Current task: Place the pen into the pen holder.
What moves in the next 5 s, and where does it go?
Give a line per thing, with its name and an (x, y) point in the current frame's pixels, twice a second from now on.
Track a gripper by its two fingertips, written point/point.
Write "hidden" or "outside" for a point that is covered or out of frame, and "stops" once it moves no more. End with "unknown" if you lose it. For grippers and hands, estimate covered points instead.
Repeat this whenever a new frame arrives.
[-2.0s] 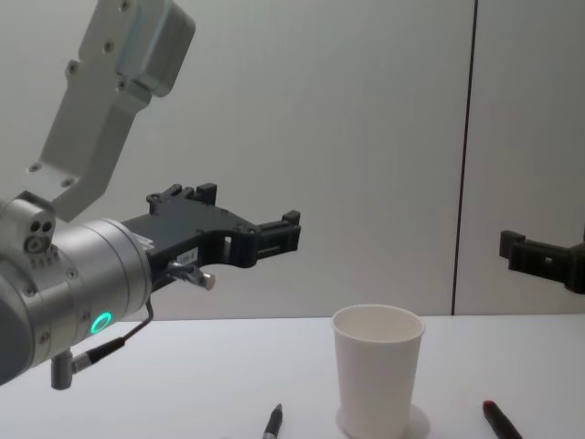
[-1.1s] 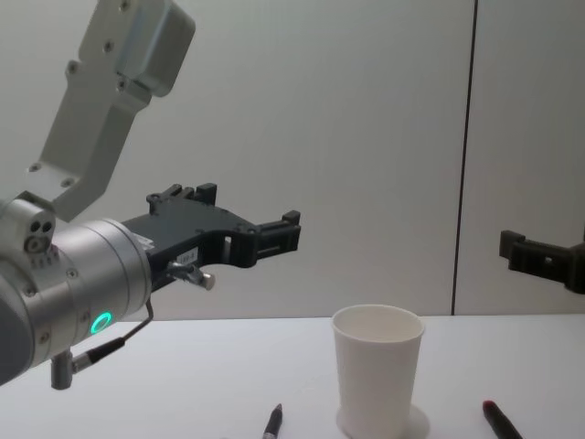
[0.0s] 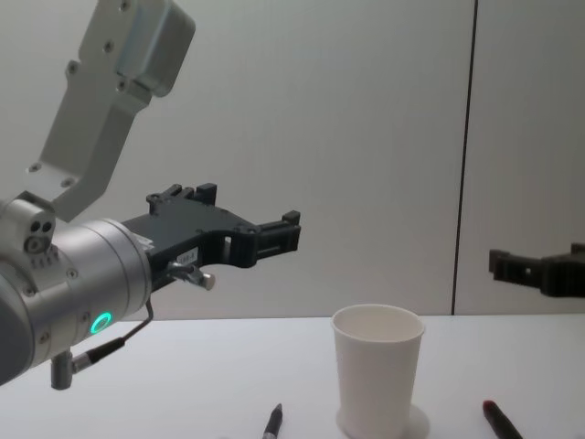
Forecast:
black marker with red ends: (509, 434) (509, 434) (509, 434) (509, 434) (509, 434) (509, 433) (509, 433) (509, 404) (507, 350) (490, 280) (441, 204)
right gripper: (494, 260)/(575, 252) (487, 318)/(567, 311) (479, 376)/(558, 370) (473, 406)/(550, 400) (470, 427)/(541, 420) (486, 437)/(530, 434) (501, 437)/(518, 437) (497, 403)/(515, 399) (491, 340)/(511, 334) (473, 266)/(494, 259) (427, 191)/(448, 184)

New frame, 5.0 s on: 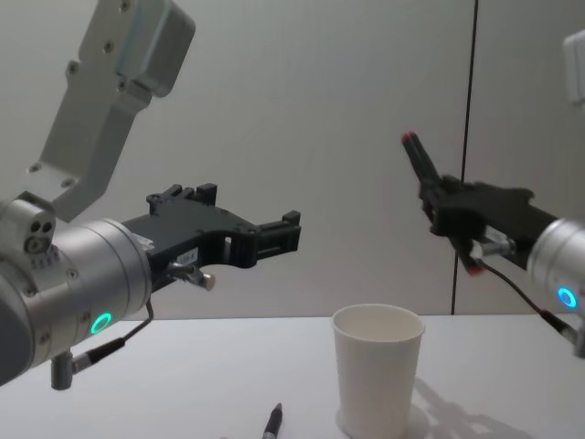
black marker with red ends: (441, 204) (395, 199) (369, 228) (353, 272) (349, 319) (356, 326) (363, 334) stops
left gripper: (210, 189)/(294, 218) (210, 189)/(294, 218) (210, 189)/(294, 218) (210, 189)/(294, 218) (210, 189)/(294, 218) (210, 189)/(294, 218) (210, 189)/(294, 218) (210, 189)/(294, 218) (210, 191)/(294, 219) (208, 206)/(292, 232) (205, 252)/(288, 271)
right gripper: (427, 191)/(448, 184) (379, 187)/(399, 179) (355, 215)/(374, 208) (336, 237)/(362, 227) (331, 240)/(371, 227) (345, 224)/(400, 212) (359, 209)/(428, 197) (440, 208)/(517, 202) (508, 232)/(583, 229) (532, 243)/(583, 241) (539, 246)/(583, 244)

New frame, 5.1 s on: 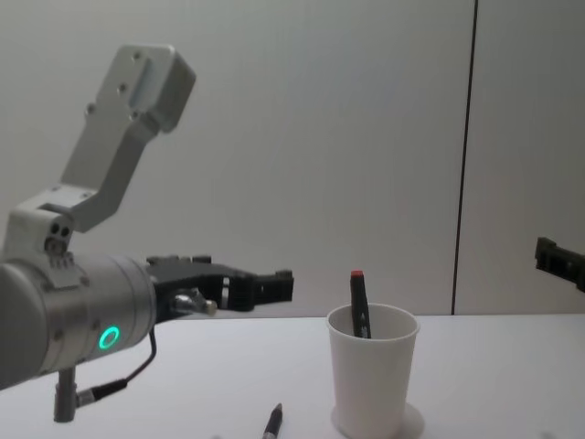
black and silver ballpoint pen: (270, 436) (270, 436) (270, 436) (270, 436) (270, 436) (270, 437) (267, 435) (259, 428) (233, 406) (200, 352) (200, 287)
left gripper: (205, 262)/(287, 279) (216, 331)/(296, 347) (223, 394)/(301, 410) (226, 425)/(301, 436) (228, 437)/(302, 437) (242, 437)/(279, 437) (248, 437)/(263, 437) (243, 437)/(256, 437) (223, 416)/(235, 423) (198, 367)/(210, 375) (196, 305)/(209, 313)

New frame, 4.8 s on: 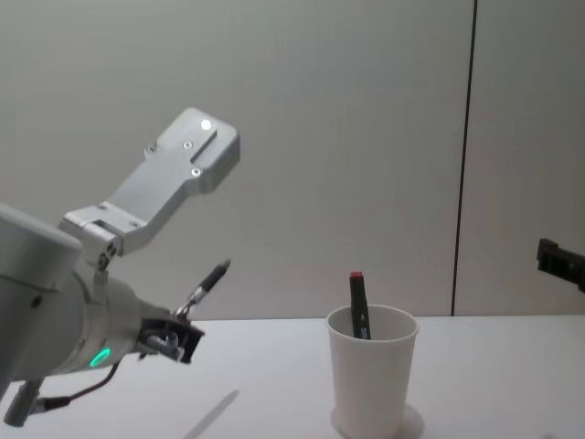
black and silver ballpoint pen: (186, 309) (228, 242) (275, 182) (328, 141) (374, 127) (393, 128) (401, 128) stops
left gripper: (186, 329)/(198, 338) (215, 258)/(229, 265) (252, 197)/(269, 204) (298, 163)/(318, 170) (336, 156)/(356, 167) (350, 160)/(371, 172) (356, 160)/(376, 174) stops
right gripper: (542, 249)/(583, 247) (542, 249)/(583, 247) (542, 249)/(583, 247) (542, 249)/(583, 247) (540, 247)/(583, 246) (534, 241)/(583, 240) (515, 216)/(583, 215) (501, 177)/(567, 177) (487, 126)/(545, 130) (473, 74)/(524, 81) (454, 39)/(498, 49)

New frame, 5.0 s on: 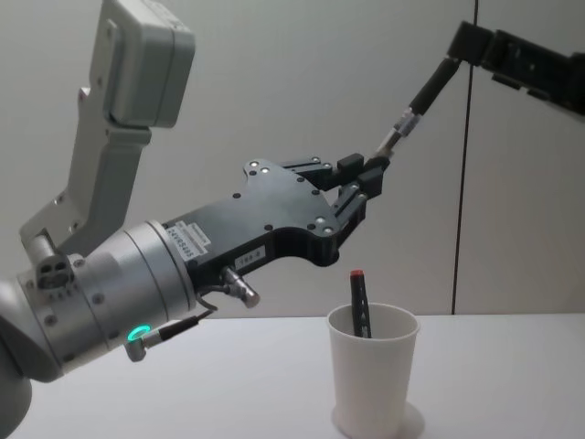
black and silver ballpoint pen: (402, 128) (402, 128) (402, 128) (403, 129) (415, 133) (429, 136) (438, 142) (440, 159) (441, 175) (433, 215) (410, 290)
left gripper: (357, 160)/(378, 174) (357, 160)/(378, 174) (357, 160)/(378, 174) (357, 160)/(378, 174) (357, 160)/(380, 176) (349, 155)/(393, 185) (338, 147)/(407, 195) stops
right gripper: (456, 37)/(500, 48) (429, 55)/(463, 64) (410, 66)/(440, 74) (415, 66)/(434, 73) (419, 61)/(436, 69) (421, 56)/(438, 63) (422, 58)/(439, 65) (423, 81)/(441, 86) (424, 104)/(444, 107) (413, 126)/(437, 127) (384, 147)/(415, 147)

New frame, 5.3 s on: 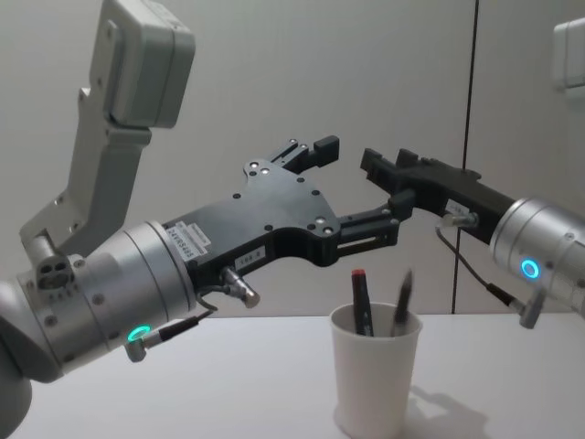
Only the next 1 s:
black and silver ballpoint pen: (397, 335) (391, 348) (385, 362)
right gripper: (367, 159)/(402, 158) (357, 163)/(403, 162) (347, 167)/(404, 166)

